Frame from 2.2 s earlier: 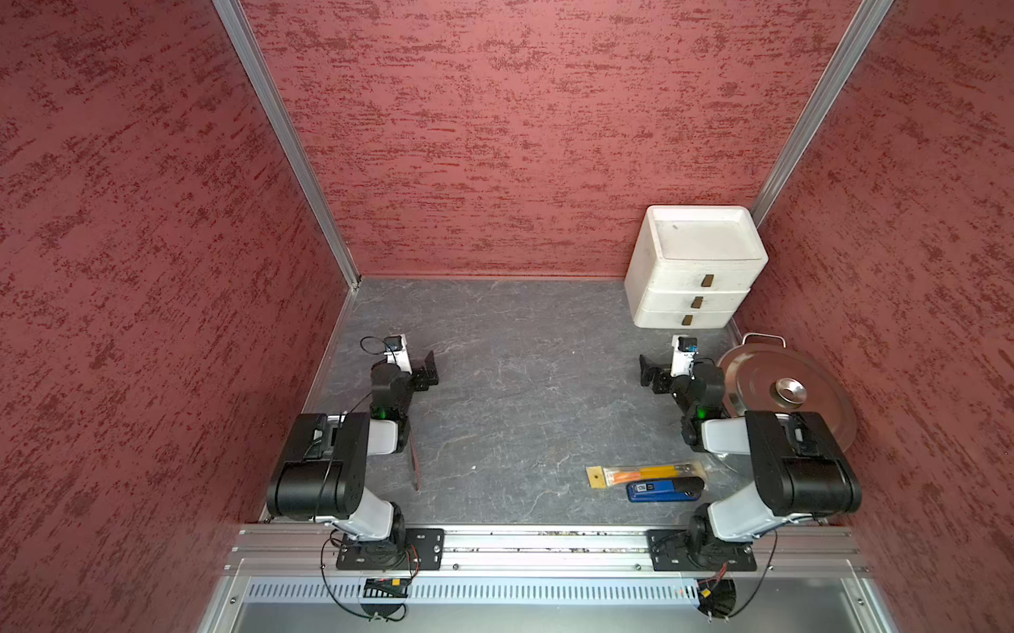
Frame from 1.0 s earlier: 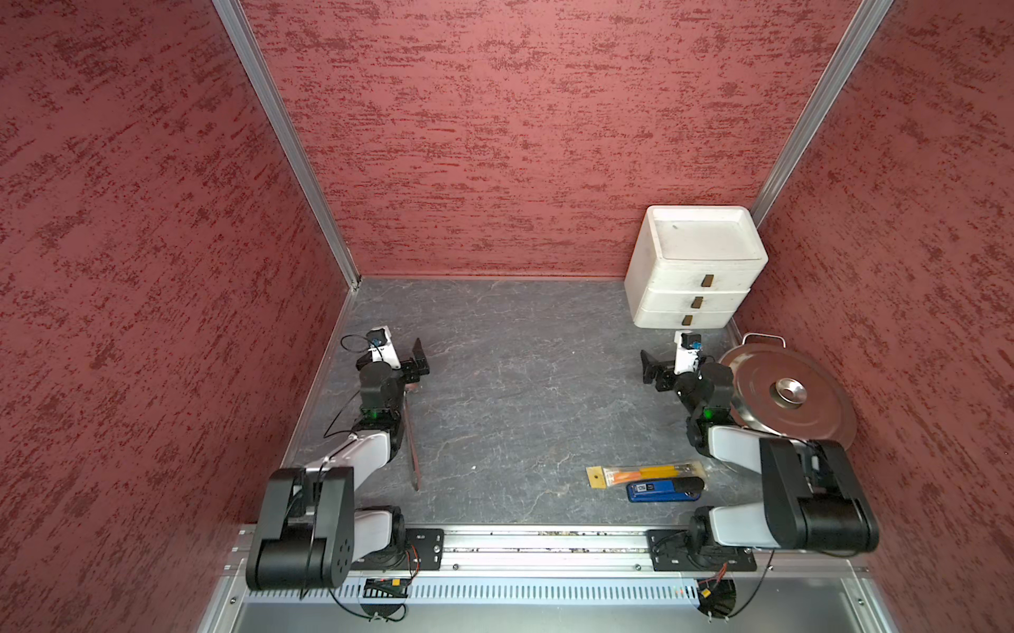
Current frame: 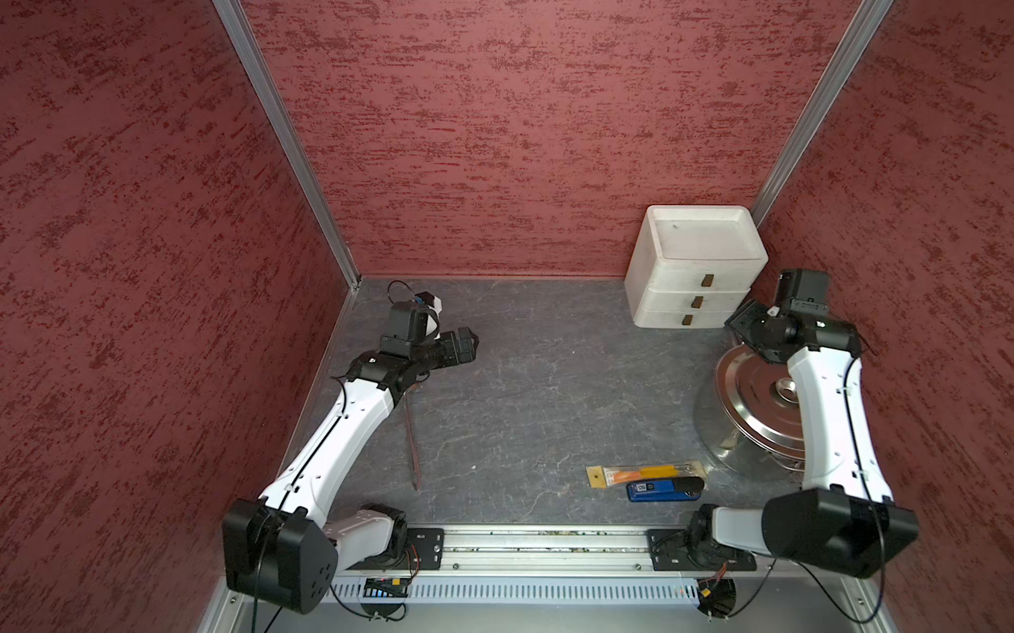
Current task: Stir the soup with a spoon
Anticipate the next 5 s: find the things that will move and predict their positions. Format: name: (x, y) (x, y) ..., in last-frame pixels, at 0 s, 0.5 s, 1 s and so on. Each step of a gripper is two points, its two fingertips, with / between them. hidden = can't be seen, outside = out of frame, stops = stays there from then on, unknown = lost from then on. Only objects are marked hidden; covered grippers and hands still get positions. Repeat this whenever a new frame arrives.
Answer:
steel stock pot: (772, 411) (772, 411) (772, 411) (772, 411) (772, 411) (761, 406) (717, 393) (642, 393) (566, 406) (528, 417) (525, 420)
round steel pot lid: (787, 399) (787, 399) (787, 399) (787, 399) (787, 399) (777, 393) (732, 379) (652, 377) (570, 393) (529, 407) (525, 411)
robot's left gripper: (441, 347)/(477, 340) (454, 348)/(490, 344) (456, 351)/(492, 347) (457, 350)/(494, 347) (456, 350)/(493, 347) (449, 342)/(488, 339) (417, 337)/(459, 326) (391, 373)/(433, 351) (363, 407)/(402, 376) (372, 419)/(409, 388) (367, 417)/(404, 385)
robot's right gripper: (735, 320)/(759, 341) (742, 322)/(763, 340) (736, 329)/(754, 343) (738, 328)/(753, 339) (743, 334)/(747, 337) (723, 341)/(727, 343) (661, 344)/(664, 344) (584, 379)/(587, 377) (496, 434)/(497, 430) (474, 469)/(475, 460) (477, 471)/(476, 436)

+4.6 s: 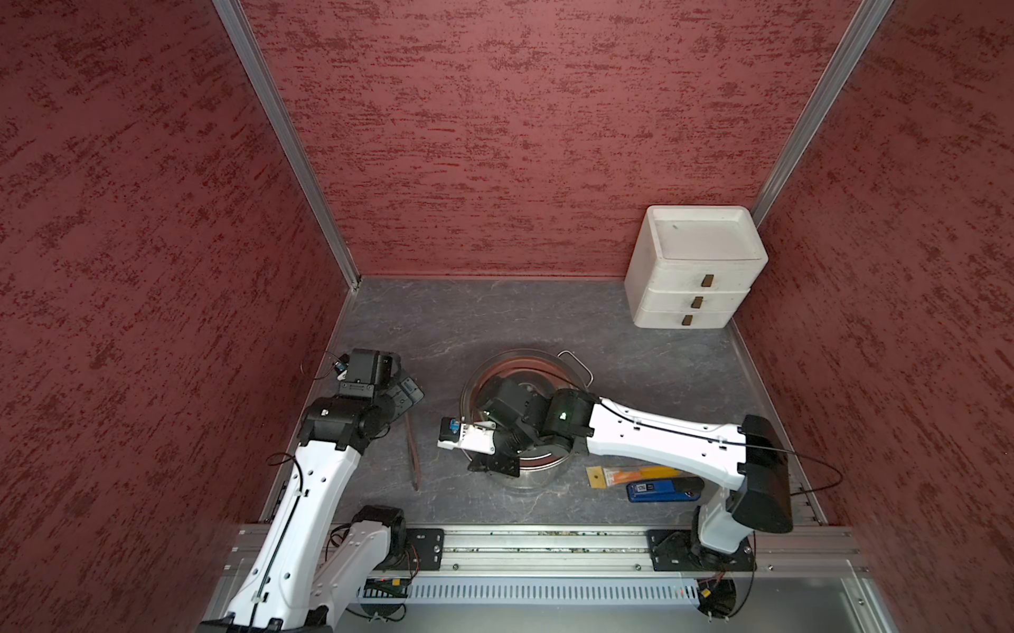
round steel pot lid: (524, 410) (526, 411) (526, 411) (527, 411) (535, 381) (622, 355) (666, 372) (657, 382) stops
robot's left gripper: (373, 419)/(410, 388) (365, 417)/(402, 384) (373, 415)/(409, 382) (374, 414)/(410, 382) (374, 414)/(409, 382) (380, 434)/(414, 401) (389, 439)/(422, 408) (391, 444)/(423, 413) (393, 441)/(425, 411) (397, 443)/(426, 415) (399, 435)/(417, 417)
robot's right gripper: (470, 471)/(471, 455) (482, 458)/(484, 421) (512, 409)/(528, 375) (513, 405)/(525, 380) (518, 393)/(530, 371) (623, 317)/(646, 312) (654, 370)/(676, 375) (651, 359)/(672, 366) (648, 361)/(668, 371) (643, 364)/(668, 376) (654, 343)/(684, 353)

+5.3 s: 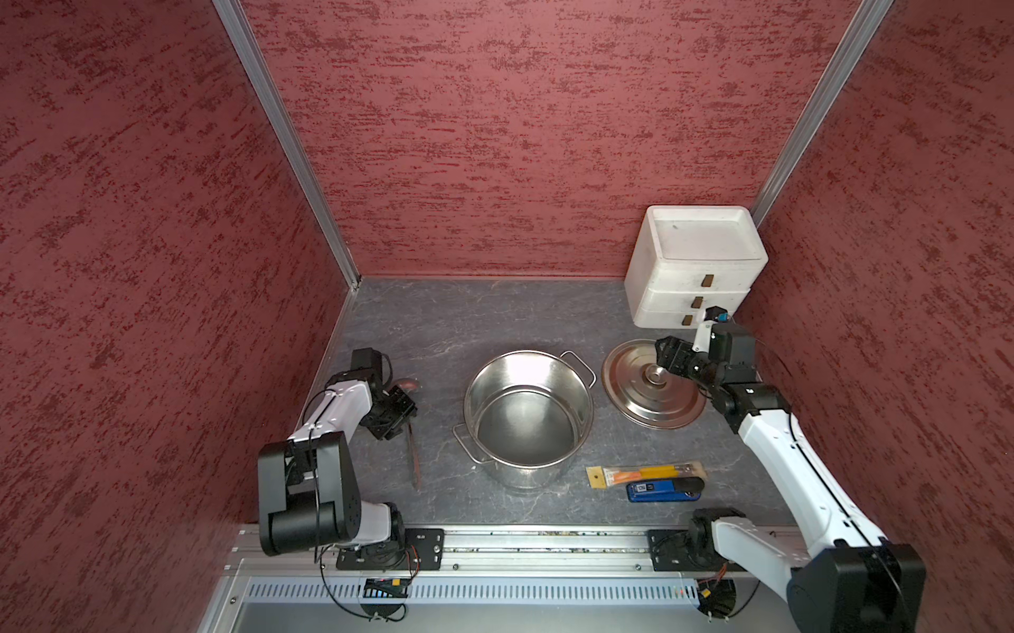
long-handled metal ladle: (410, 430) (420, 424) (409, 421) (425, 368) (451, 323) (482, 318) (488, 318) (491, 315) (531, 298) (566, 370) (555, 419)
robot's left gripper: (402, 428)/(415, 414) (417, 422)/(420, 417) (404, 417)/(404, 416) (364, 357)/(365, 356) (451, 313)/(451, 311) (480, 304)/(480, 303) (487, 308)/(487, 307) (490, 316)/(490, 303) (457, 362)/(466, 325) (416, 429)/(448, 394) (405, 422)/(443, 395)
robot's right gripper: (655, 343)/(683, 351) (645, 332)/(668, 335) (616, 329)/(635, 319) (579, 342)/(588, 315) (542, 355)/(542, 322) (519, 371)/(517, 343) (512, 354)/(512, 335) (511, 332)/(512, 331) (539, 289)/(539, 288) (576, 344)/(576, 343) (534, 394)/(535, 393)

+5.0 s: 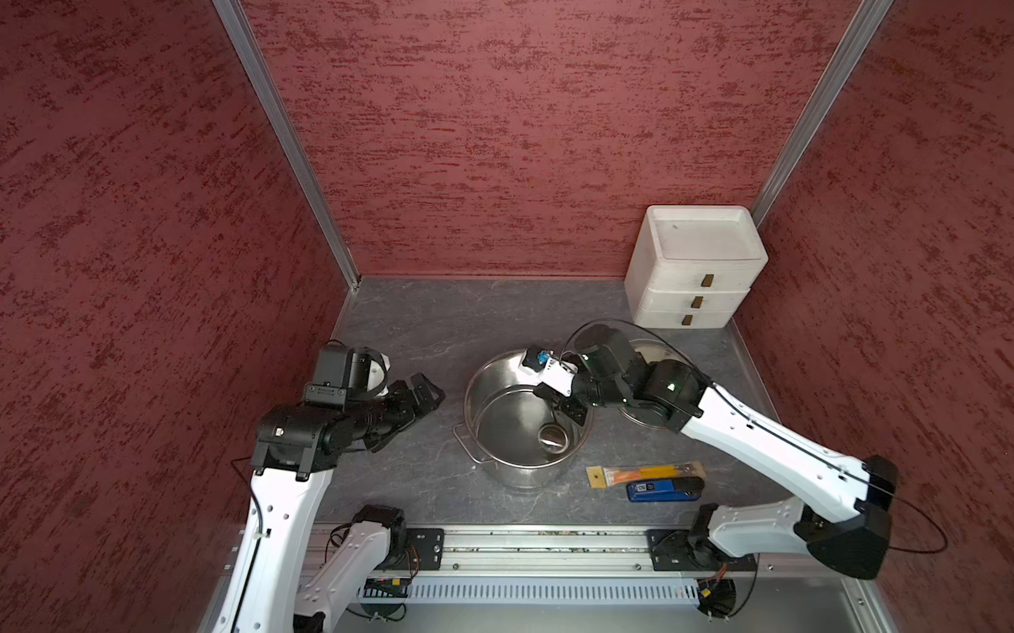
long-handled metal ladle: (555, 419) (501, 424) (507, 385) (559, 386) (553, 429) (501, 432) (511, 390) (567, 394) (545, 427) (509, 416) (524, 391)
robot's left gripper: (405, 422)/(443, 395) (394, 423)/(435, 398) (392, 426)/(433, 401) (393, 423)/(434, 398) (395, 411)/(435, 387) (393, 411)/(433, 387) (391, 411)/(432, 388) (391, 409)/(431, 386) (382, 398)/(422, 373) (372, 404)/(413, 378) (371, 406)/(412, 379)
robot's right gripper: (534, 394)/(535, 393) (474, 406)/(474, 405) (484, 355)/(484, 354) (543, 357)/(544, 356) (546, 406)/(546, 405) (482, 406)/(482, 406) (494, 354)/(494, 354) (558, 360)/(559, 359) (542, 416)/(542, 415) (465, 388)/(466, 387) (516, 336)/(516, 335)

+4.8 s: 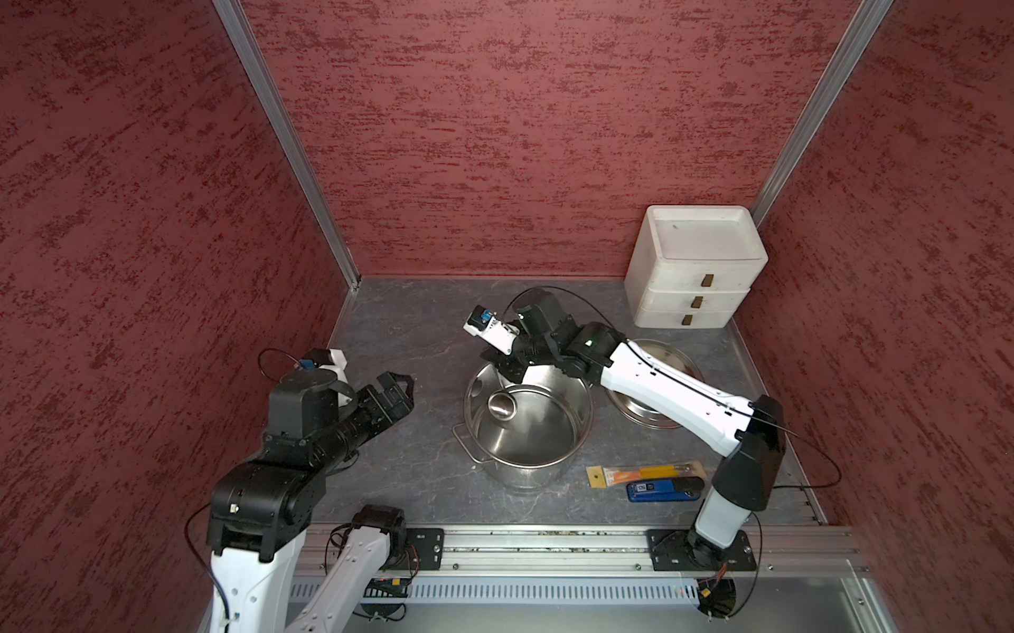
long-handled metal ladle: (502, 389) (558, 393) (542, 426) (496, 418) (525, 399) (556, 404) (524, 429) (499, 410) (503, 405) (515, 421) (513, 430)
robot's right gripper: (484, 354)/(484, 353) (556, 346)/(556, 345) (542, 399)/(542, 399) (475, 385)/(475, 384) (498, 347)/(498, 346) (554, 367)/(554, 366) (521, 415)/(521, 414) (467, 384)/(467, 383) (520, 342)/(520, 341) (556, 377)/(556, 376) (498, 405)/(498, 404)

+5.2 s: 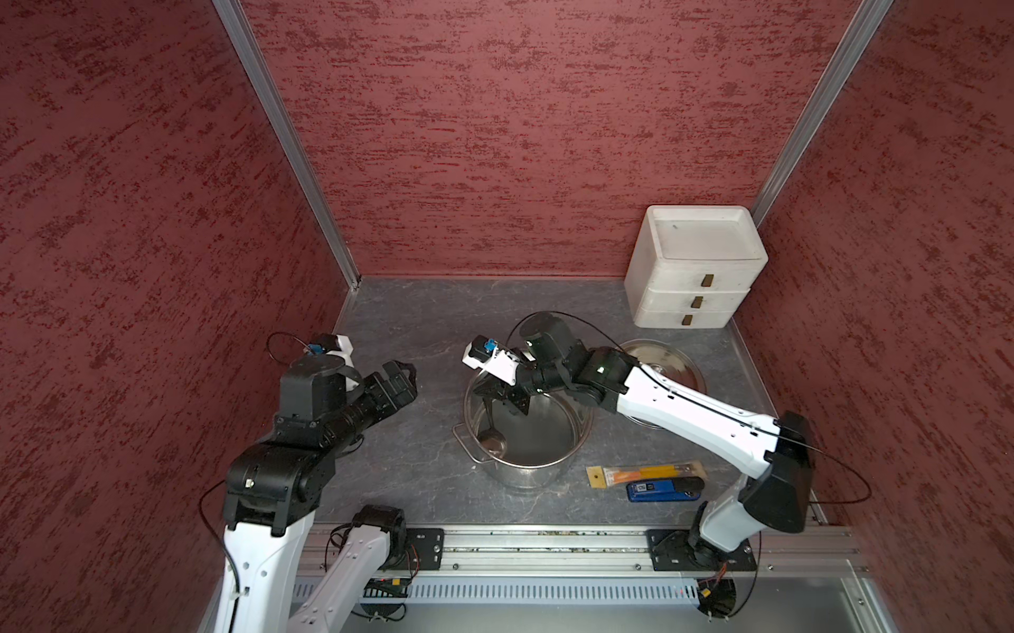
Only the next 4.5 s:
long-handled metal ladle: (490, 424) (520, 396) (552, 400) (539, 429) (495, 414) (515, 385) (506, 401) (498, 417) (504, 415) (531, 383)
robot's right gripper: (476, 390)/(476, 390) (503, 348)/(503, 347) (561, 372)/(561, 371) (531, 417)/(531, 416) (468, 382)/(468, 381) (519, 348)/(519, 348) (562, 386)/(562, 385) (516, 414)/(516, 413) (467, 381)/(467, 380) (505, 337)/(505, 336)

